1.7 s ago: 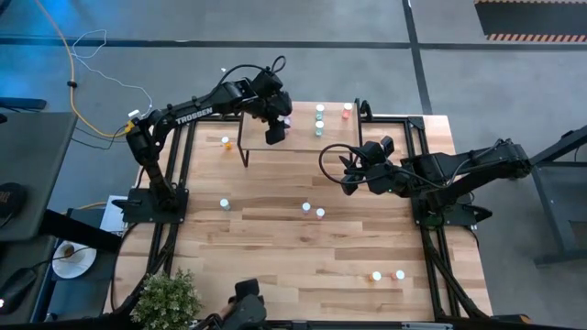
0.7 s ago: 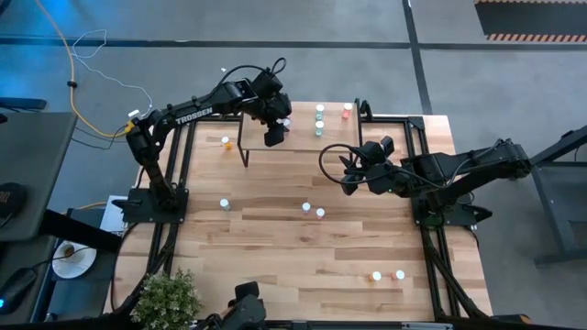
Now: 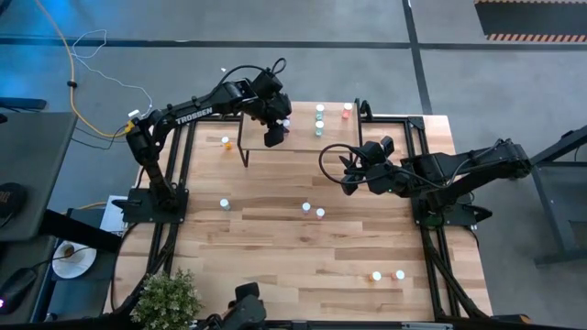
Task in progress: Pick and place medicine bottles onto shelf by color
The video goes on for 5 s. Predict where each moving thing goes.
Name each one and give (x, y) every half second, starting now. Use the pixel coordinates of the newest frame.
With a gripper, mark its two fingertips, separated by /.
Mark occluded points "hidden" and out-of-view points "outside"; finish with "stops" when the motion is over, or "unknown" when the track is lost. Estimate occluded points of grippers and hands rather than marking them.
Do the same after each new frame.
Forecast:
robot's left gripper: (286, 121)/(287, 132) (286, 121)/(287, 131) (291, 115)/(292, 126) (283, 122)/(284, 133) (276, 147)/(275, 158) (262, 173)/(259, 186) (257, 184)/(254, 198) stops
robot's right gripper: (340, 156)/(348, 148) (340, 156)/(348, 148) (340, 156)/(348, 148) (339, 158)/(347, 150) (338, 170)/(345, 162) (349, 195)/(356, 187) (362, 229)/(369, 221) (377, 252)/(385, 247) (379, 272)/(387, 268) (391, 279)/(398, 272) (410, 291)/(414, 280)

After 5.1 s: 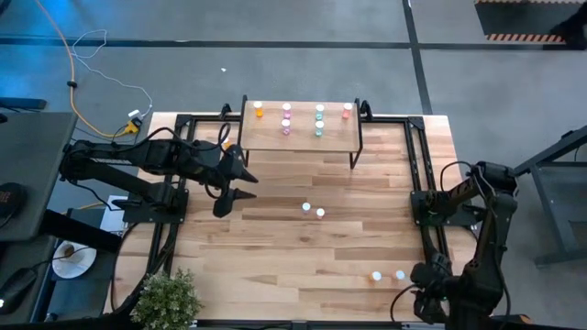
red bottle with white cap: (398, 275) (398, 275) (398, 275) (398, 275) (398, 275) (398, 275) (398, 275) (398, 274) (398, 273) (395, 268) (386, 252)
robot's left gripper: (258, 182)/(256, 196) (258, 182)/(256, 195) (259, 181)/(258, 194) (259, 181)/(258, 194) (260, 181)/(258, 194) (260, 181)/(258, 194) (260, 181)/(258, 194) (260, 181)/(258, 194) (260, 181)/(258, 194) (259, 181)/(257, 194) (248, 171)/(246, 185)
robot's right gripper: (411, 291)/(415, 280) (410, 290)/(415, 280) (409, 287)/(414, 276) (402, 287)/(407, 277) (403, 281)/(409, 272) (398, 280)/(404, 271) (397, 279)/(403, 271) (395, 276)/(401, 268) (394, 273)/(398, 269) (392, 265)/(397, 261) (383, 252)/(387, 248)

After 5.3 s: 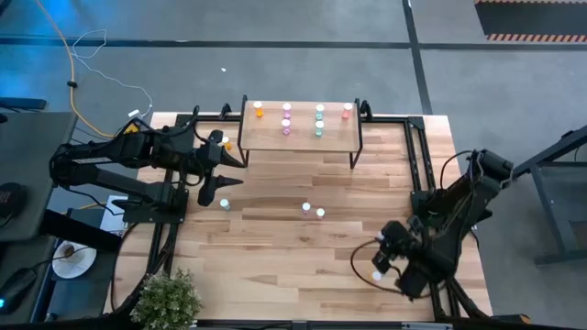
red bottle with white cap: (380, 238) (377, 202) (369, 175) (363, 148) (360, 126) (354, 117) (352, 121) (349, 126) hidden hidden hidden
robot's right gripper: (376, 236)/(380, 232) (372, 200)/(377, 196) (364, 175)/(368, 170) (357, 150)/(361, 146) (352, 127)/(355, 123) (349, 122)/(352, 118) (346, 131)/(350, 127) stops

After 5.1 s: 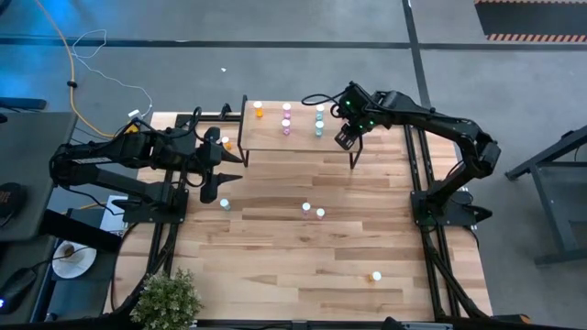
robot's left gripper: (242, 162)/(242, 176) (242, 162)/(242, 176) (242, 162)/(242, 176) (242, 162)/(242, 176) (242, 160)/(242, 174) (228, 136)/(232, 149) (205, 120)/(213, 130) (203, 118)/(212, 125) (211, 122)/(218, 131) (217, 124)/(219, 136) (221, 129)/(222, 140)
robot's right gripper: (345, 133)/(349, 127) (344, 134)/(349, 128) (343, 134)/(349, 127) (342, 131)/(349, 124) (341, 119)/(349, 111) (347, 119)/(354, 111) (357, 127)/(364, 118) (356, 132)/(363, 123) stops

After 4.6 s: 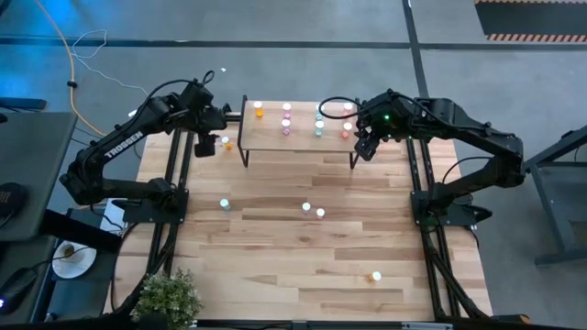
robot's left gripper: (217, 124)/(218, 136) (220, 129)/(221, 140) (220, 132)/(220, 143) (220, 134)/(221, 144) (224, 140)/(225, 150) (220, 135)/(223, 146) (219, 149)/(222, 159) (223, 160)/(224, 172) (235, 177)/(234, 189) (246, 188)/(244, 200) (247, 192)/(245, 205)
robot's right gripper: (355, 134)/(362, 124) (355, 134)/(362, 124) (355, 134)/(362, 124) (359, 133)/(366, 123) (359, 133)/(366, 124) (359, 133)/(367, 124) (364, 142)/(371, 133) (370, 156)/(378, 147) (376, 180)/(385, 172) (375, 211)/(383, 204) (380, 232)/(387, 226)

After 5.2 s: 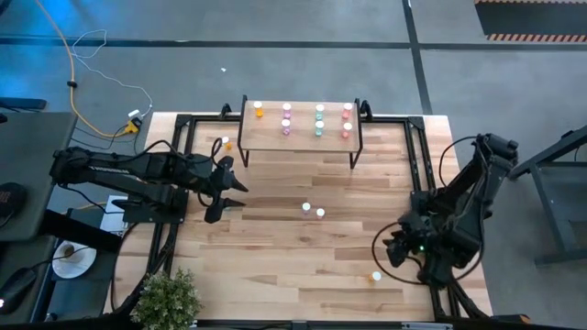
orange bottle with white cap: (374, 277) (374, 277) (374, 277) (374, 277) (374, 277) (374, 277) (374, 277) (374, 277) (374, 277) (368, 272) (363, 268)
robot's right gripper: (383, 240)/(391, 234) (391, 261)/(397, 254) (395, 280)/(401, 271) (395, 293)/(400, 284) (392, 299)/(396, 288) (385, 298)/(387, 285) (375, 288)/(379, 276) (372, 282)/(375, 272) (371, 279)/(373, 273) (368, 278)/(371, 273) (359, 271)/(362, 266)

